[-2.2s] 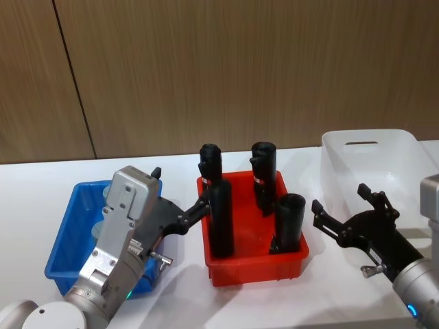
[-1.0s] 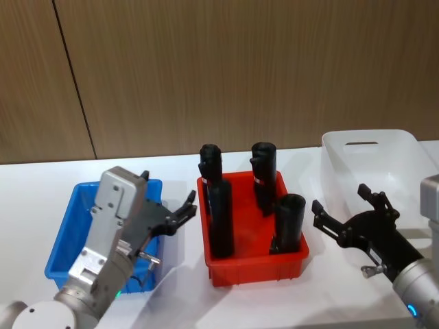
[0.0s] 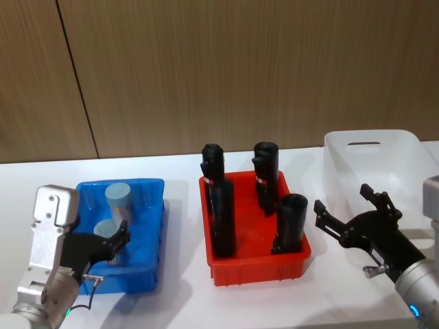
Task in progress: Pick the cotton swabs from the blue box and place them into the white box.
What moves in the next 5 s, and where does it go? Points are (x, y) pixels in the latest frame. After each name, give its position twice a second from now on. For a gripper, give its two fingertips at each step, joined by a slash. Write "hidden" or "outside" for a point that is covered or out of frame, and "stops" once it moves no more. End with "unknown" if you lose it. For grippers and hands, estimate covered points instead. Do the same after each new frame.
cotton swab jar with blue lid: (109, 242) (109, 242) (109, 242) (109, 242) (110, 241) (113, 239) (117, 217) (137, 214) (157, 211) (176, 208) (199, 218)
robot's left gripper: (75, 223)/(120, 230) (71, 232)/(113, 236) (76, 231)/(117, 234) (85, 232)/(123, 235) (96, 232)/(128, 235) (101, 227)/(126, 231) (106, 204)/(132, 211) (126, 188)/(150, 200) (150, 185)/(172, 200) (178, 189)/(194, 208) (203, 197)/(214, 220)

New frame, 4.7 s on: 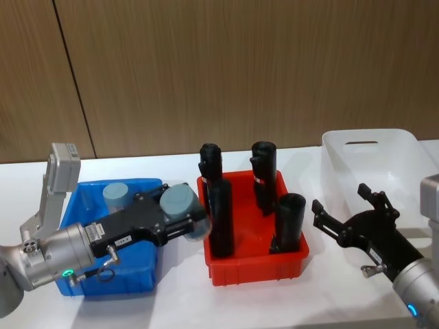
cotton swab jar with blue lid: (186, 212) (207, 221) (214, 223) stops
robot's left gripper: (188, 192)/(203, 213) (211, 199)/(220, 223) (218, 201)/(226, 225) stops
robot's right gripper: (315, 202)/(359, 186) (315, 202)/(360, 186) (314, 203)/(358, 187) (300, 217)/(341, 194) (282, 237)/(315, 207) (254, 264)/(279, 225) (227, 272)/(247, 229) (216, 264)/(237, 222) (211, 258)/(232, 216) (205, 254)/(226, 213) (204, 246)/(219, 218)

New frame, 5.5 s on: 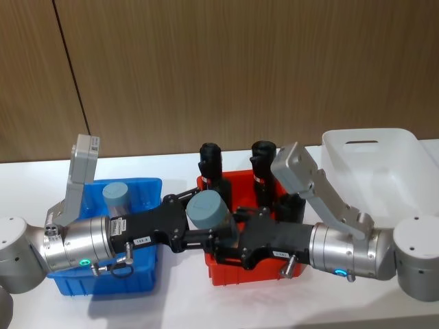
cotton swab jar with blue lid: (213, 221) (229, 217) (274, 205) (322, 184) (366, 165) (385, 193) (396, 205) (398, 208) stops
robot's left gripper: (219, 198)/(229, 230) (218, 196)/(229, 232) (218, 196)/(229, 232) (218, 196)/(229, 232) (218, 196)/(229, 232) (218, 196)/(229, 232) (218, 196)/(230, 232) (218, 196)/(236, 229) (215, 195)/(238, 226) (208, 193)/(237, 222) (198, 189)/(232, 216)
robot's right gripper: (203, 244)/(218, 217) (218, 239)/(233, 213) (260, 225)/(276, 202) (309, 202)/(328, 182) (351, 179)/(373, 165) (373, 174)/(399, 163) (374, 176)/(409, 162) (358, 183)/(394, 168) (339, 191)/(377, 176) (324, 198)/(365, 182) (316, 202)/(359, 186)

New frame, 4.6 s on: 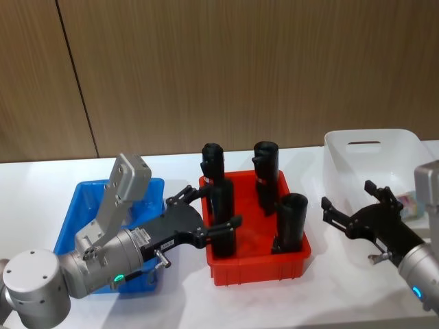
robot's left gripper: (206, 192)/(236, 221) (196, 188)/(231, 215) (183, 183)/(222, 208) (168, 178)/(210, 200) (158, 175)/(203, 196) stops
robot's right gripper: (322, 199)/(363, 183) (315, 202)/(359, 186) (315, 202)/(360, 186) (315, 202)/(360, 186) (315, 202)/(359, 186) (312, 205)/(355, 188) (297, 215)/(337, 197) (286, 215)/(323, 196) (279, 215)/(314, 196) (271, 221)/(304, 201) (277, 214)/(296, 203)

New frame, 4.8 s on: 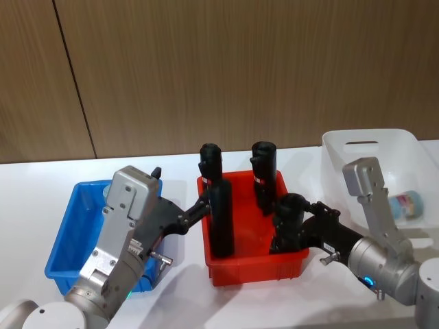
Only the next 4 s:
black roll of bags: (289, 225) (290, 215) (294, 198) (332, 156) (374, 141) (394, 170) (408, 207) (414, 222) (414, 222)
robot's right gripper: (274, 217)/(300, 202) (278, 209)/(294, 200) (287, 176)/(302, 167) (329, 132)/(344, 126) (377, 116)/(393, 111) (397, 135)/(413, 130) (403, 156)/(428, 150) (392, 160)/(436, 151) unknown

